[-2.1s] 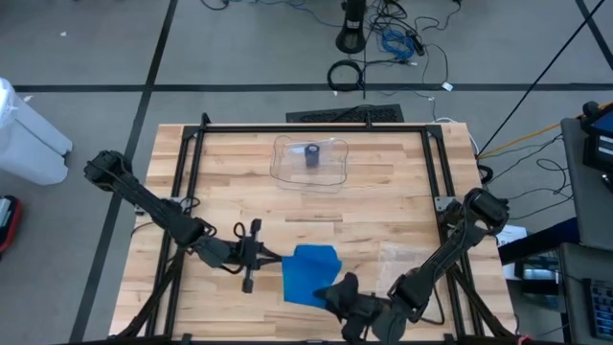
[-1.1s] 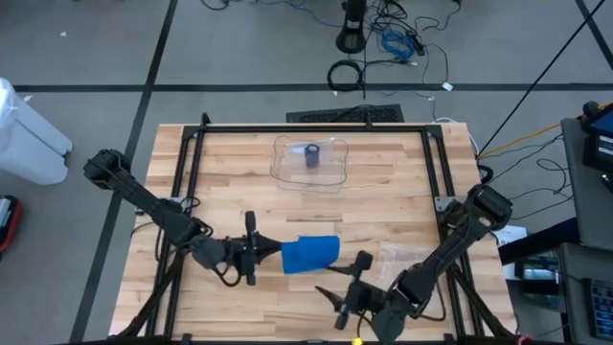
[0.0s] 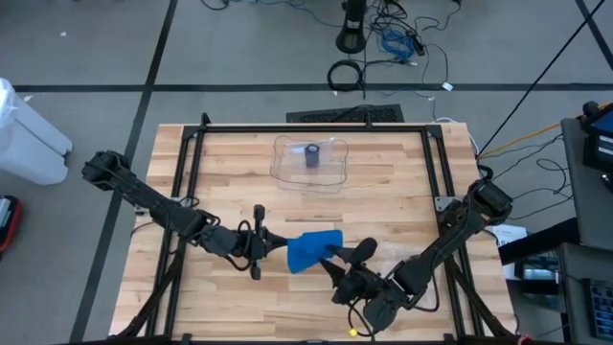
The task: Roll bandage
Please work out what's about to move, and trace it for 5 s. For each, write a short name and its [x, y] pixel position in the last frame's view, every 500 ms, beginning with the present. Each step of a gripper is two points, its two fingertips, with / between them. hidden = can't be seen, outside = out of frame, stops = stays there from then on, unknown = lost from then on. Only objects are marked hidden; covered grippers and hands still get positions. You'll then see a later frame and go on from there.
blue bandage: [314, 250] [314, 249] [316, 250] [316, 254] [311, 254] [308, 259] [307, 266] [305, 272] [303, 276] [301, 272] [296, 273]
robot's left gripper: [291, 241]/[291, 241] [291, 242]/[291, 242] [292, 235]/[292, 235] [294, 231]/[294, 231] [292, 232]/[292, 232] [290, 242]/[290, 242] [288, 246]/[288, 246] [287, 258]/[287, 258] [288, 257]/[288, 257] [287, 254]/[287, 254] [274, 259]/[274, 259]
robot's right gripper: [320, 257]/[326, 245] [314, 252]/[318, 244] [320, 253]/[320, 253] [319, 282]/[319, 282] [320, 298]/[321, 288] [325, 293]/[329, 276] [326, 279]/[331, 264] [315, 280]/[315, 264] [310, 287]/[307, 270] [296, 285]/[296, 285] [299, 277]/[299, 277]

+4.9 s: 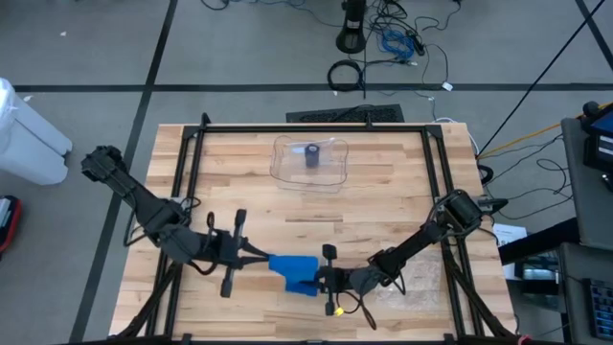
blue bandage: [296, 273] [297, 271] [300, 271] [303, 270] [306, 275] [309, 283] [311, 280] [312, 278] [312, 275] [311, 264] [310, 250]
robot's left gripper: [275, 256]/[275, 256] [276, 272]/[276, 272] [275, 300]/[275, 300] [277, 296]/[277, 296] [278, 288]/[278, 288] [282, 275]/[282, 275] [284, 268]/[284, 268] [285, 260]/[285, 260] [288, 260]/[288, 260] [286, 244]/[286, 244] [285, 246]/[285, 246]
robot's right gripper: [299, 280]/[299, 280] [302, 258]/[302, 258] [313, 238]/[313, 238] [315, 244]/[315, 244] [318, 264]/[318, 264] [318, 289]/[318, 289] [313, 295]/[313, 292] [311, 300]/[312, 292] [312, 301]/[312, 289] [316, 292]/[321, 276] [327, 270]/[331, 262]

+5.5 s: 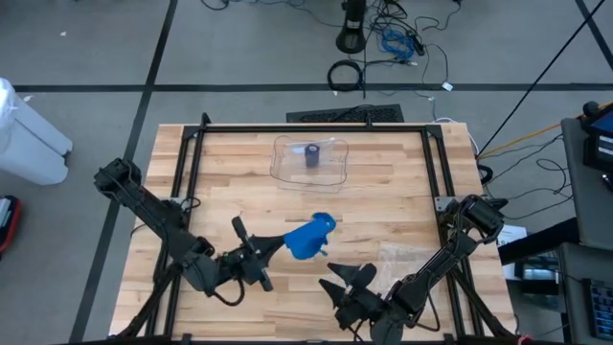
blue bandage: [309, 237] [306, 268] [309, 274] [306, 277] [303, 280] [300, 283] [299, 284] [298, 286] [298, 291] [288, 296] [293, 290]
robot's left gripper: [288, 237]/[288, 237] [292, 264]/[292, 264] [292, 257]/[292, 257] [286, 261]/[286, 261] [278, 270]/[278, 270] [278, 271]/[278, 271] [279, 278]/[279, 278] [279, 278]/[279, 278] [276, 282]/[276, 282] [269, 290]/[269, 290] [270, 282]/[270, 282]
robot's right gripper: [321, 279]/[329, 264] [321, 297]/[326, 275] [320, 283]/[324, 263] [320, 288]/[319, 283] [322, 291]/[322, 290] [324, 316]/[319, 299] [318, 300]/[316, 288] [318, 296]/[318, 296] [323, 292]/[323, 292] stops

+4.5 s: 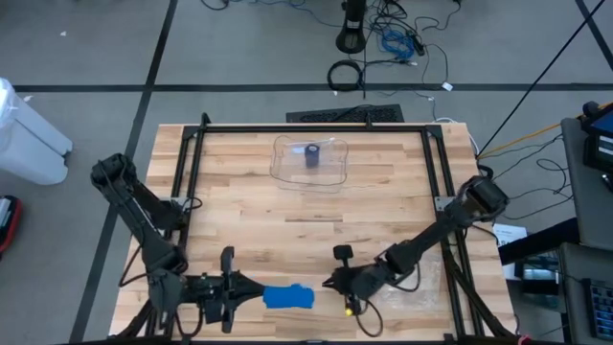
blue bandage: [288, 296] [293, 290] [295, 289] [295, 292] [295, 291] [296, 287] [295, 283] [291, 285] [287, 294] [285, 300] [285, 300]
robot's left gripper: [269, 290]/[269, 290] [270, 282]/[270, 282] [274, 279]/[274, 279] [274, 282]/[274, 282] [277, 279]/[277, 279] [277, 279]/[277, 279] [274, 281]/[274, 281] [269, 282]/[269, 282] [268, 271]/[268, 271] [259, 311]/[259, 311] [259, 328]/[259, 328]
robot's right gripper: [322, 284]/[322, 284] [322, 288]/[322, 288] [322, 289]/[321, 279] [322, 287]/[319, 279] [311, 298]/[310, 293] [308, 297]/[308, 297] [310, 284]/[310, 284] [305, 294]/[305, 292] [316, 271]/[317, 266] stops

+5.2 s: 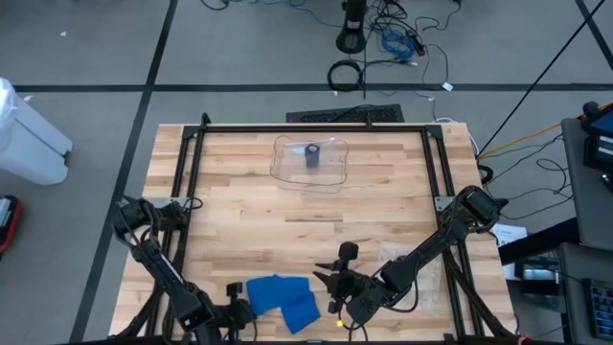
blue bandage: [284, 300] [281, 294] [280, 294] [280, 293] [280, 292] [282, 291] [279, 283] [264, 257] [270, 248] [288, 262] [297, 255]
robot's left gripper: [257, 317]/[257, 317] [244, 296]/[244, 296] [237, 286]/[237, 286] [236, 286]/[238, 294] [239, 280]/[244, 293] [246, 269]/[251, 280] [252, 263]/[252, 263] [244, 236]/[244, 237] [253, 235]/[253, 235] [269, 250]/[269, 250] [276, 242]/[276, 243]
robot's right gripper: [314, 271]/[316, 264] [314, 271]/[316, 264] [314, 271]/[316, 264] [314, 272]/[315, 266] [314, 272]/[315, 266] [314, 272]/[315, 266] [314, 274]/[315, 267] [315, 276]/[316, 269] [311, 265]/[312, 258] [311, 279]/[311, 272] [321, 281]/[323, 270]

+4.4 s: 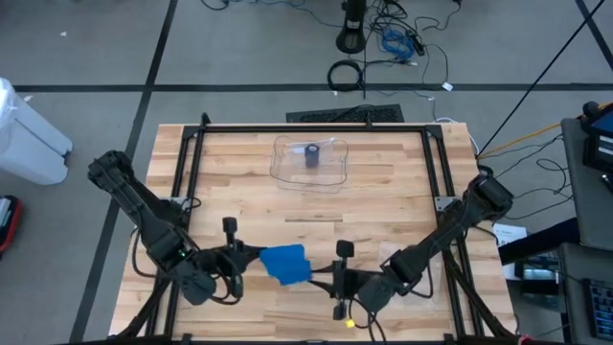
blue bandage: [286, 264] [295, 256] [301, 253] [297, 263] [296, 263] [298, 264] [296, 280] [292, 287] [291, 279] [299, 273] [309, 270]
robot's left gripper: [268, 249]/[268, 249] [273, 246]/[273, 246] [279, 243]/[279, 244] [278, 252]/[278, 253] [278, 252]/[278, 253] [278, 251]/[278, 252] [278, 268]/[279, 269] [270, 280]/[270, 281] [267, 265]/[267, 265] [270, 257]/[270, 257] [286, 249]/[286, 249]
robot's right gripper: [309, 279]/[309, 271] [320, 280]/[321, 271] [322, 273]/[324, 262] [317, 276]/[318, 266] [312, 279]/[312, 270] [316, 277]/[316, 277] [319, 277]/[319, 277] [320, 277]/[320, 277] [323, 280]/[323, 280] [337, 265]/[338, 260] [324, 279]/[328, 264]

